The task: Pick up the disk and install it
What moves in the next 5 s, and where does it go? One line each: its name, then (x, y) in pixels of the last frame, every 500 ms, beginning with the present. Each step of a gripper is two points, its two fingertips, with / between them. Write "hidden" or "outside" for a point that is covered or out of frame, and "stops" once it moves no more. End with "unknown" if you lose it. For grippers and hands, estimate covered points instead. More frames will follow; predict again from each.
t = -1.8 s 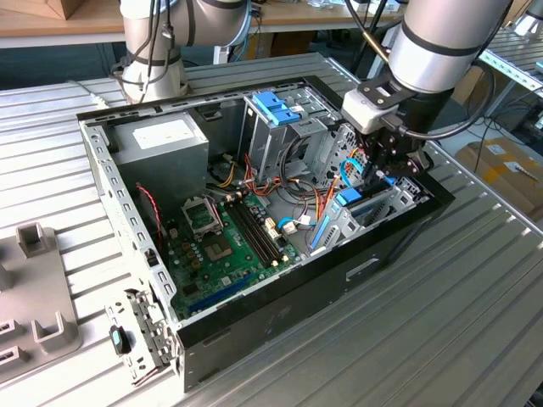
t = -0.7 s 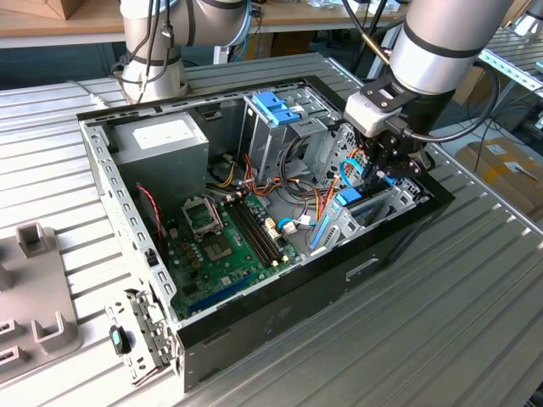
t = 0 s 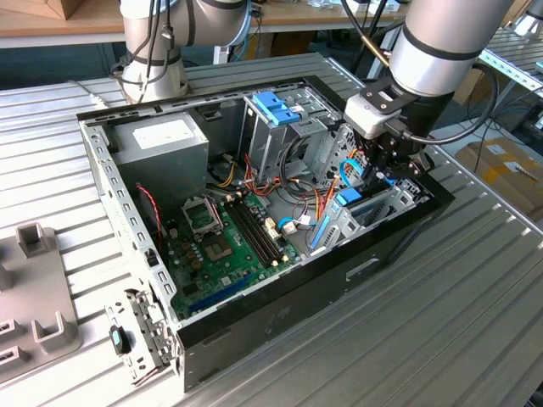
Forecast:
gripper: (371, 175)/(374, 177) (370, 176)/(373, 179) (370, 177)/(372, 180) (369, 178)/(372, 181) (369, 178)/(372, 181) (367, 177)/(373, 183) (364, 174)/(376, 186) (366, 172)/(378, 184) (371, 162)/(384, 174) stops

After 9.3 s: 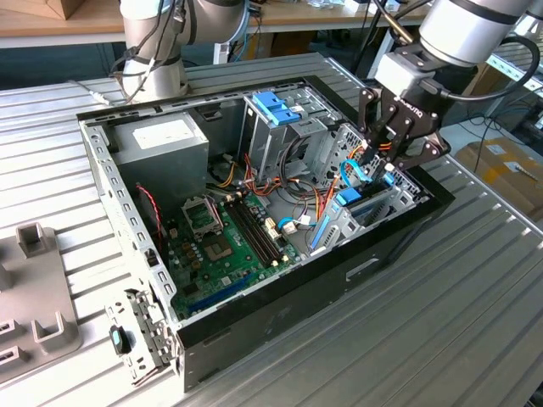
gripper: (367, 162)/(380, 174) (365, 159)/(377, 171) (363, 156)/(376, 168) (363, 152)/(375, 164) (363, 148)/(376, 159) stops

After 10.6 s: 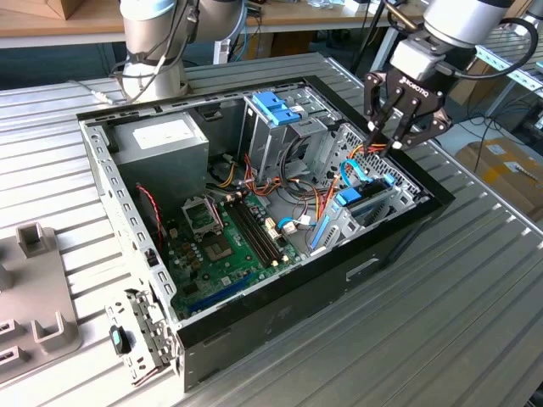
gripper: (373, 142)/(386, 152) (377, 141)/(391, 150) (378, 141)/(391, 150) (378, 141)/(393, 149) (378, 142)/(393, 149) stops

